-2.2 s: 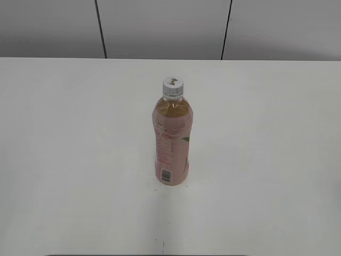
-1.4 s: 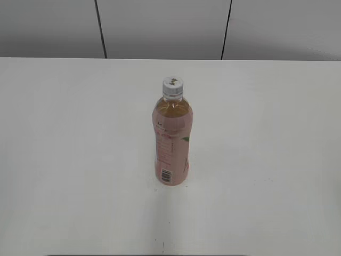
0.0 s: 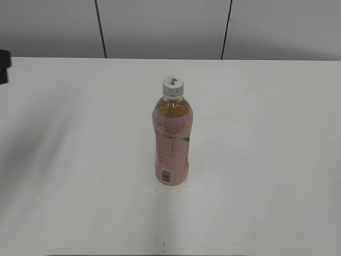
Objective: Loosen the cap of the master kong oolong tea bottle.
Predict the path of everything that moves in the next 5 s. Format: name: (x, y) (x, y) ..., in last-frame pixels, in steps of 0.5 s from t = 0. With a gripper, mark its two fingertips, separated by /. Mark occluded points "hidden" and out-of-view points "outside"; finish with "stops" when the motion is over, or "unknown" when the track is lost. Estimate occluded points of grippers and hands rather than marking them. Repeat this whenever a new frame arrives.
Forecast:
pink-labelled tea bottle: (173, 137) (173, 137) (173, 137) (173, 137) (173, 137) (172, 136) (173, 136) (185, 146) (197, 155) (200, 159) (200, 158)
white bottle cap: (173, 85) (173, 85) (173, 85) (173, 85) (173, 85) (173, 85) (173, 84) (189, 94) (204, 103) (207, 107) (206, 106)
robot's left gripper: outside/(13, 57) (36, 104)/(61, 111) (88, 125)/(109, 144) (127, 111)/(145, 134) (154, 126)/(167, 150) (171, 120)/(186, 142) (178, 124)/(187, 139) (193, 122)/(201, 142) (205, 138)/(213, 159) (206, 147)/(214, 166) (206, 147)/(214, 166)

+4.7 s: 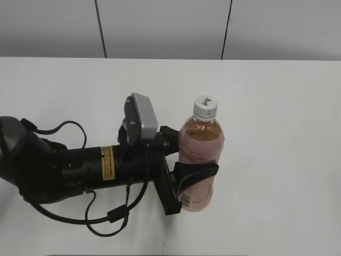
robot's right gripper: outside outside outside outside (241, 98)/(264, 80) (196, 95)/(216, 79) (193, 110)/(212, 97) (195, 110)/(209, 102) (189, 111)/(206, 109) (175, 94)/(212, 91) (181, 112)/(214, 108)

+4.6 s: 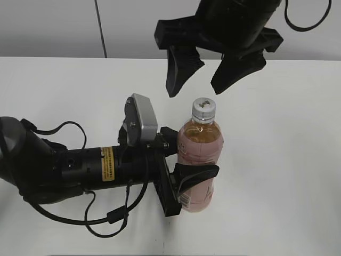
robot's right gripper: (174, 91)/(211, 88) (184, 111)/(211, 109) (195, 114)/(204, 103) (205, 117)/(199, 101) (182, 70)/(204, 50) (191, 107)/(221, 102) (192, 112)/(221, 108) (196, 115)/(214, 111) (204, 119)/(210, 106) (216, 118)/(208, 102) (199, 112)/(201, 80)

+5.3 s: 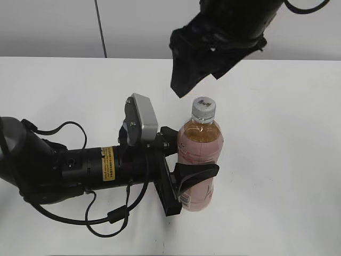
robot's right gripper: (181, 89)/(211, 75) (183, 99)/(219, 97) (186, 106)/(212, 104) (197, 111)/(204, 99) (207, 113)/(199, 97) (188, 86)/(199, 60) (177, 78)/(212, 78) (184, 103)/(216, 103) (193, 107)/(207, 100) (208, 110)/(200, 95) (210, 112)/(200, 85)

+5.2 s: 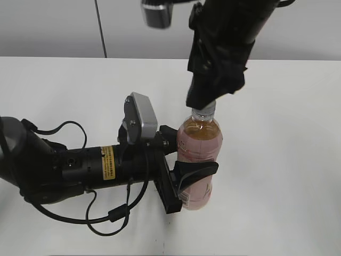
white bottle cap: (204, 105) (204, 105) (204, 105) (204, 103) (203, 101) (203, 100) (198, 69) (264, 100) (281, 161) (275, 183) (269, 190)
robot's left gripper: (205, 145)/(214, 164) (205, 145)/(214, 164) (205, 145)/(214, 164) (205, 145)/(214, 164) (205, 144)/(214, 163) (204, 144)/(213, 162) (205, 145)/(214, 164) (206, 147)/(214, 166) (206, 148)/(215, 167) (207, 149)/(215, 169) (208, 151)/(216, 172)
robot's right gripper: (194, 99)/(194, 69) (162, 62)/(198, 61) (177, 103)/(214, 103) (192, 105)/(208, 101) (208, 108)/(203, 93) (211, 107)/(203, 92) (197, 78)/(194, 62) (257, 86)/(271, 76) (277, 171)/(291, 168) (264, 186)/(279, 184) (255, 189)/(282, 183)

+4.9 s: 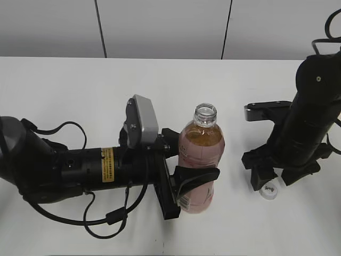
robot's left gripper: (208, 151)/(216, 171) (208, 151)/(218, 179) (201, 149)/(208, 179) (172, 149)/(178, 175) (143, 146)/(147, 166) (46, 106)/(61, 108) outside outside stops
robot's right gripper: (256, 188)/(282, 183) (256, 190)/(283, 185) (257, 183)/(284, 178) (259, 184)/(286, 179) (261, 179)/(289, 173) (275, 168)/(306, 163) (339, 213)/outside outside stops

